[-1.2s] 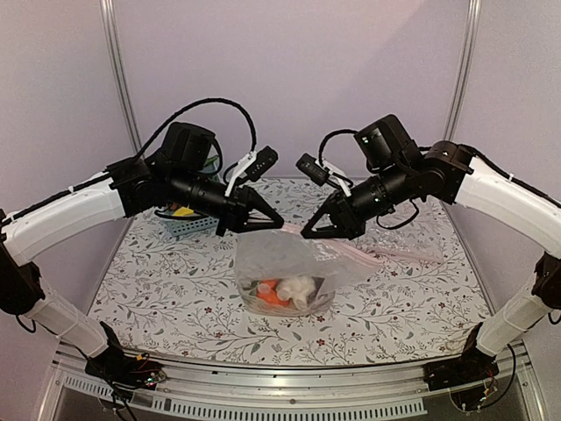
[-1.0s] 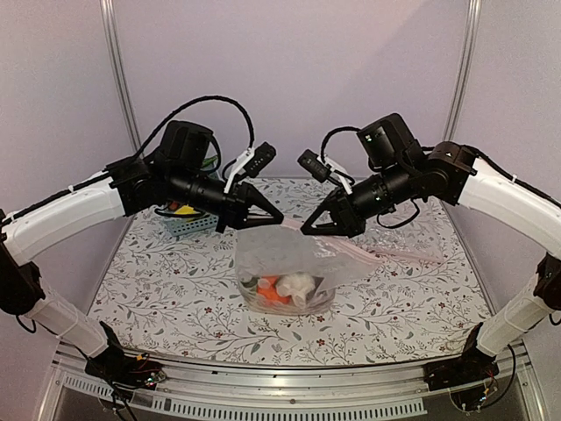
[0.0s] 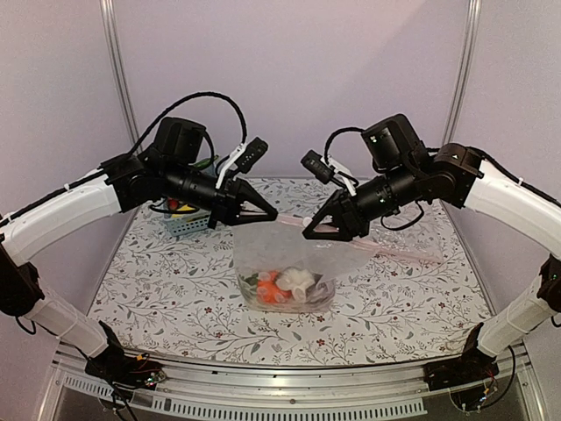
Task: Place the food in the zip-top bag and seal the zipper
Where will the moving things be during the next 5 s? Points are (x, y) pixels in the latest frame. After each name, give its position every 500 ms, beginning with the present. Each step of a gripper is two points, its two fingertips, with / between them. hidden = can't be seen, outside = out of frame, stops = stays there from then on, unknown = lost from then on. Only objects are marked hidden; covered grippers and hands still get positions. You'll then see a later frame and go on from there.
clear zip-top bag with vegetables: (290, 263) (289, 263) (289, 264) (289, 265) (289, 265) (291, 262) (291, 261) (289, 260) (284, 258) (279, 257) (275, 256)
robot's left gripper: (276, 215)/(276, 215) (274, 219)/(274, 219) (275, 220)/(275, 220) (275, 221)/(275, 221) (274, 220)/(274, 220) (274, 213)/(274, 213) (269, 208)/(269, 208) (265, 204)/(265, 204) (259, 200)/(259, 200) (252, 197)/(252, 197) (248, 194)/(248, 194)
robot's right gripper: (305, 235)/(309, 227) (308, 222)/(313, 215) (305, 230)/(306, 226) (302, 232)/(303, 230) (303, 232)/(304, 231) (307, 226)/(308, 225) (311, 225)/(312, 224) (313, 224)/(313, 223) (319, 224)/(320, 222) (322, 225)/(322, 224) (326, 227)/(327, 225)

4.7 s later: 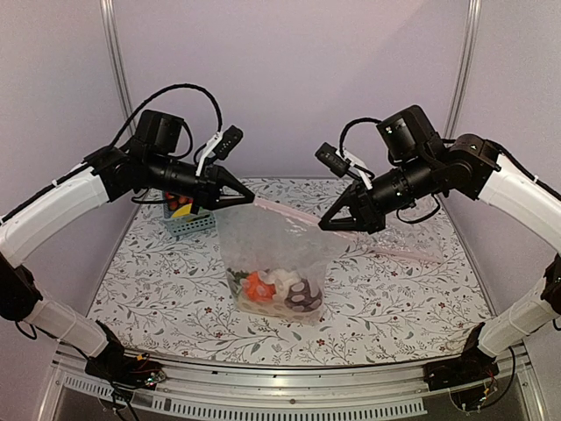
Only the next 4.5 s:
clear zip-top bag with vegetables: (277, 257) (273, 255) (272, 254) (270, 254) (267, 252) (267, 250) (268, 248) (272, 251) stops
robot's left gripper: (251, 196)/(251, 196) (247, 193)/(247, 193) (246, 193)/(246, 193) (245, 193)/(245, 193) (241, 190)/(241, 190) (243, 191)/(243, 191) (238, 187)/(242, 190) (195, 149)/(213, 153) (135, 199)/(163, 191) (112, 224)/(142, 216)
robot's right gripper: (323, 226)/(324, 224) (327, 227)/(328, 226) (328, 227)/(329, 226) (332, 228)/(333, 227) (332, 242)/(339, 225) (332, 211)/(353, 193) (346, 207)/(373, 203) (369, 197)/(395, 199) (406, 200)/(433, 208) (432, 219)/(461, 227)

